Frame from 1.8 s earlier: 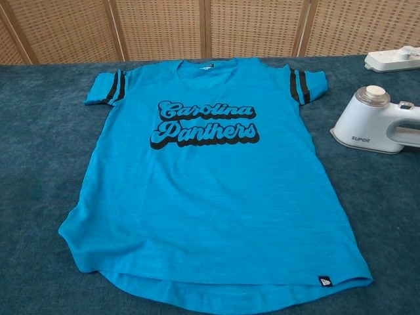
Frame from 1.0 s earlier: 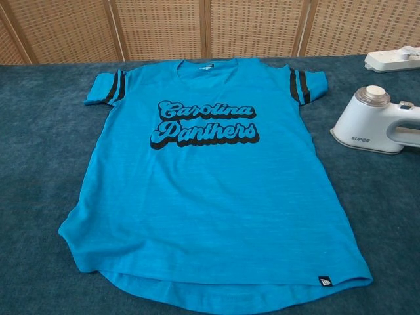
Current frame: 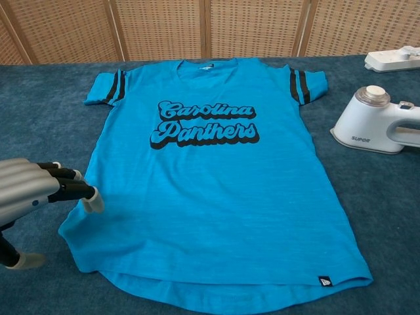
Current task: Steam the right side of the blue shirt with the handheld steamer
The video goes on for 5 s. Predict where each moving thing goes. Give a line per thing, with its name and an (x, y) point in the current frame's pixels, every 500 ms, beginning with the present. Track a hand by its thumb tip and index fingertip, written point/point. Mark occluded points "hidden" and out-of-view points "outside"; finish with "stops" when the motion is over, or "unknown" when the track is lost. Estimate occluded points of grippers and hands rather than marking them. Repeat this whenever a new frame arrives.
white handheld steamer: (381, 123) (381, 123) (381, 123) (381, 123) (381, 123) (381, 123) (381, 123) (381, 123) (381, 121) (380, 116) (379, 114)
left robot hand: (43, 260)/(99, 211) (71, 248)/(117, 209) (91, 234)/(110, 219) (96, 229)/(98, 227) (96, 230)/(98, 228) (99, 232)/(101, 230) (102, 235)/(104, 232) (101, 232)/(103, 229) (102, 229)/(104, 226) stops
right robot hand: outside outside outside outside outside outside (414, 127)/(407, 63) (414, 132)/(407, 72) (410, 125)/(404, 78) (407, 118)/(401, 83) (402, 115)/(395, 89)

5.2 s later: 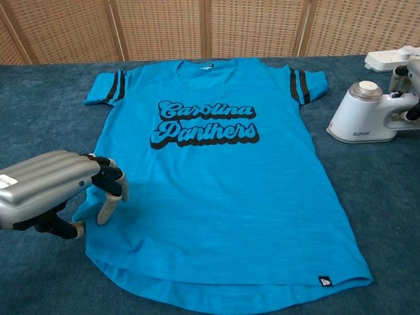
white handheld steamer: (379, 114) (379, 115) (377, 116) (370, 118) (350, 111) (321, 100) (282, 105) (243, 125) (246, 133) (283, 126) (311, 117)
blue Carolina Panthers shirt: (213, 187) (213, 187) (213, 187) (213, 187) (211, 187) (205, 186) stops
right robot hand: (400, 116)/(392, 91) (398, 117)/(396, 96) (391, 120)/(389, 97) (383, 119)/(383, 96) (362, 112)/(364, 88) (333, 102)/(335, 75) (296, 106)/(298, 80) (257, 125)/(259, 98) (258, 133)/(261, 108) (296, 127)/(298, 102) (325, 116)/(327, 91)

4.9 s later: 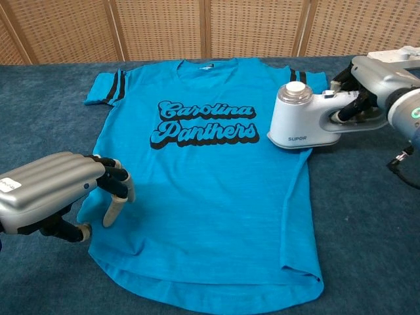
white handheld steamer: (318, 117) (284, 115) (270, 137) (303, 145) (330, 133) (280, 147) (281, 167) (318, 161) (314, 135) (279, 144) (258, 144)
blue Carolina Panthers shirt: (205, 184) (205, 184) (205, 184) (206, 184) (206, 184) (205, 184) (207, 185) (213, 187) stops
right robot hand: (331, 117)/(333, 91) (298, 115)/(299, 88) (283, 136)/(283, 110) (316, 144)/(315, 118) (343, 133)/(343, 106) (292, 145)/(291, 117) (294, 164)/(290, 135) (330, 160)/(328, 131) (326, 134)/(325, 104) (292, 141)/(290, 113) (271, 139)/(269, 114)

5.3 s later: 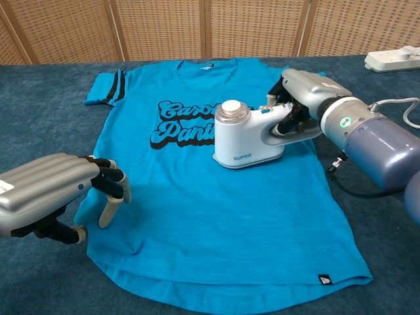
white handheld steamer: (259, 134) (259, 146) (259, 156) (267, 139) (268, 141) (253, 157) (265, 142) (273, 133) (264, 145) (273, 142) (313, 112)
right robot hand: (271, 131)/(271, 106) (272, 143)/(270, 118) (271, 153)/(268, 127) (280, 137)/(279, 113) (280, 142)/(280, 117) (265, 157)/(263, 130) (277, 142)/(277, 117) (285, 134)/(287, 110) (276, 144)/(276, 117) (286, 143)/(286, 116) (324, 113)/(328, 86)

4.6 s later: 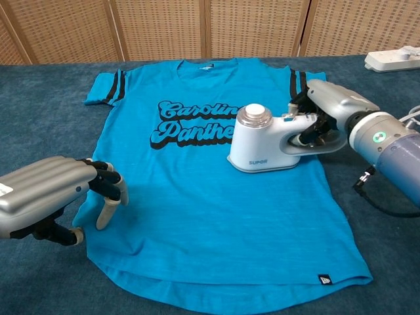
white handheld steamer: (279, 138) (322, 105) (351, 103) (374, 104) (376, 115) (378, 118) (381, 121) stops
left robot hand: (97, 233)/(99, 228) (97, 232)/(99, 227) (97, 232)/(99, 228) (96, 233)/(98, 228) (95, 233)/(98, 228) (97, 233)/(99, 228) (99, 233)/(101, 228) (99, 234)/(102, 229) (95, 238)/(96, 231) (80, 241)/(81, 223) (39, 218)/(56, 171)
right robot hand: (291, 140)/(292, 114) (333, 106)/(337, 79) (364, 104)/(370, 78) (388, 107)/(395, 81) (391, 119)/(394, 94) (395, 121)/(387, 88) (399, 126)/(391, 82) (403, 131)/(397, 78) (407, 133)/(399, 77) outside outside

